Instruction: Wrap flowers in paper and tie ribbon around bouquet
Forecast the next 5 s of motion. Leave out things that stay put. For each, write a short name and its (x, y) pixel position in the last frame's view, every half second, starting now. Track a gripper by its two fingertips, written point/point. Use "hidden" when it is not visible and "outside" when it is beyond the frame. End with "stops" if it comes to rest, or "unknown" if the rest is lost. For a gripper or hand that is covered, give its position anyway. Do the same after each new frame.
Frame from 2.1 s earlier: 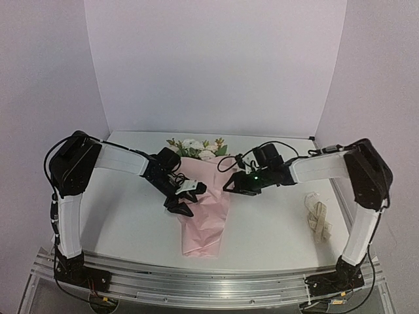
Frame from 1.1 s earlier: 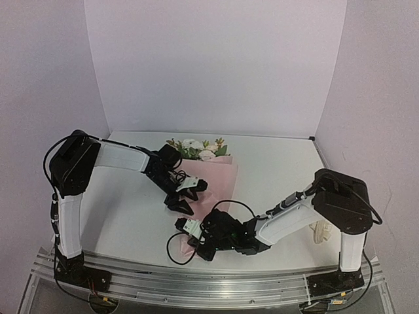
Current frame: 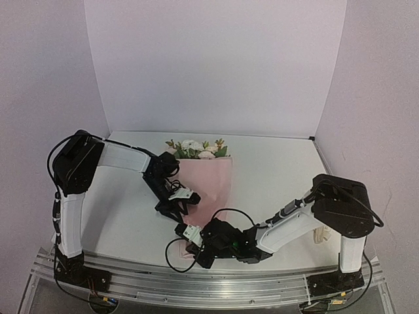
robot's left gripper: (186, 214)/(182, 221) (182, 187)/(179, 194) (181, 176)/(179, 183) (176, 156)/(176, 164) (202, 149)/(201, 160) (218, 190)/(217, 199) (219, 189)/(219, 198) (220, 189)/(220, 198) (220, 187)/(221, 198) (220, 182)/(217, 197) (208, 235)/(199, 254)
robot's right gripper: (187, 251)/(187, 251) (187, 252)/(187, 252) (187, 252)/(187, 252) (187, 253)/(187, 253) (187, 253)/(187, 253) (188, 252)/(188, 252) (197, 193)/(215, 187) (219, 203)/(236, 212) (223, 203)/(224, 204) stops

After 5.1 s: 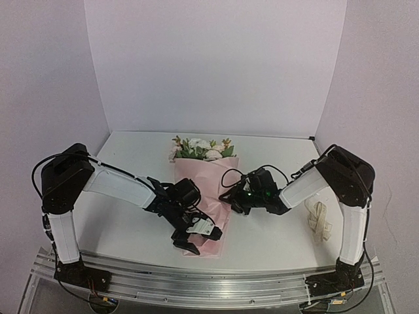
cream printed ribbon: (318, 219) (318, 219) (318, 219) (318, 219) (319, 210) (325, 183) (325, 170) (303, 197) (290, 204) stops
robot's left gripper: (209, 236)/(199, 254) (211, 238)/(197, 256) (211, 244)/(195, 261) (211, 247)/(194, 263) stops
robot's right gripper: (220, 197)/(225, 202) (225, 189)/(227, 191) (223, 186)/(230, 193) (285, 183)/(306, 192) (301, 197)/(315, 202) (308, 173)/(308, 173) (364, 30)/(364, 30) (263, 178)/(264, 178) (242, 191)/(260, 197) (221, 196)/(240, 205) (222, 191)/(234, 199)

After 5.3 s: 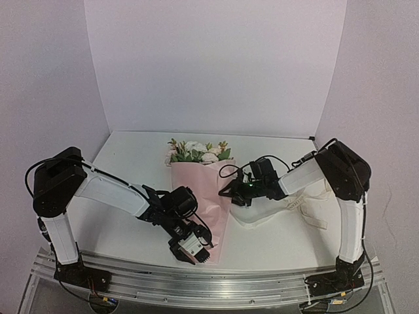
flower bouquet in pink paper: (201, 196) (199, 196) (199, 193) (208, 185) (208, 182) (208, 181) (210, 180) (210, 180) (211, 181) (215, 190) (215, 192)
cream printed ribbon: (291, 205) (291, 205) (291, 205) (291, 205) (291, 205) (291, 206) (286, 214) (272, 220) (265, 220) (241, 213) (228, 204)
robot's left gripper: (212, 248)/(194, 264) (212, 248)/(194, 264) (200, 244)/(182, 260) (240, 212)/(230, 231) (254, 218)/(253, 237) (249, 227)/(249, 228) (225, 262)/(225, 262) (189, 251)/(189, 251) (179, 233)/(179, 233) (170, 185)/(170, 185) (146, 158)/(146, 158)
robot's right gripper: (220, 194)/(225, 199) (219, 197)/(220, 198) (222, 191)/(222, 191) (228, 180)/(228, 180) (229, 174)/(229, 174) (230, 174)/(230, 174) (232, 174)/(233, 174) (231, 172)/(231, 172) (232, 173)/(232, 173) (237, 182)/(237, 182) (238, 187)/(238, 187)

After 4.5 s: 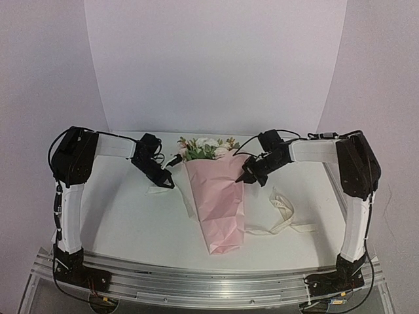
cream printed ribbon: (241, 213) (228, 204) (216, 195) (222, 195) (232, 206) (234, 210) stops
robot's left gripper: (172, 187)/(172, 187) (146, 160)/(146, 160) (158, 126)/(158, 126) (203, 113)/(203, 113) (218, 215)/(218, 215) stops
robot's right gripper: (237, 182)/(237, 182) (238, 186)/(238, 186) (236, 195)/(236, 196) (233, 198)/(233, 198) (230, 193)/(238, 200) (256, 169)/(276, 179) (263, 195)/(271, 198) (306, 155)/(306, 156) (311, 127)/(314, 128) (277, 177)/(298, 185) (270, 191)/(284, 195)

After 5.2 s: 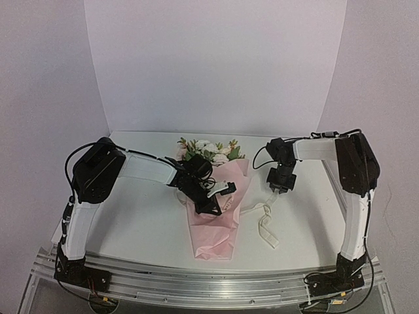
cream printed ribbon: (236, 209) (236, 209) (257, 175) (257, 172) (221, 174) (211, 187) (211, 194) stops
robot's left gripper: (219, 213)/(219, 213) (219, 214)/(219, 214) (219, 213)/(219, 213) (219, 213)/(219, 213) (218, 216)/(218, 216) (217, 219)/(217, 219) (217, 219)/(217, 219) (222, 207)/(222, 207) (220, 207)/(220, 207) (222, 204)/(222, 204) (222, 203)/(222, 203)
robot's right gripper: (274, 191)/(280, 193) (275, 187)/(275, 188) (326, 69)/(326, 70) (311, 52)/(311, 52) (200, 86)/(200, 86) (152, 127)/(152, 127) (175, 131)/(193, 134) (242, 140)/(258, 147) (234, 160)/(250, 167) (235, 171)/(246, 172) (241, 176)/(242, 176)

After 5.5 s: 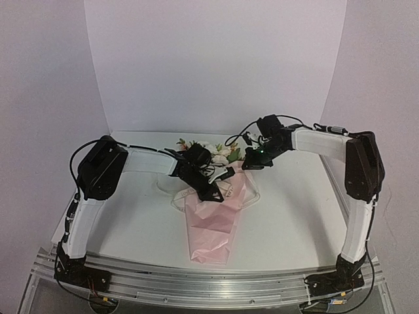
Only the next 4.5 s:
robot's left gripper: (222, 200)/(222, 200) (228, 192)/(228, 192) (227, 194)/(227, 194) (227, 194)/(227, 194) (227, 195)/(227, 195) (227, 195)/(227, 195) (226, 197)/(227, 199) (220, 195)/(218, 204) (182, 179)/(178, 192) (174, 177)/(168, 195)
robot's right gripper: (243, 168)/(243, 168) (240, 181)/(240, 181) (228, 194)/(236, 198) (239, 172)/(244, 175) (232, 180)/(239, 184) (232, 186)/(234, 188) (234, 188)/(234, 188) (238, 188)/(238, 188) stops

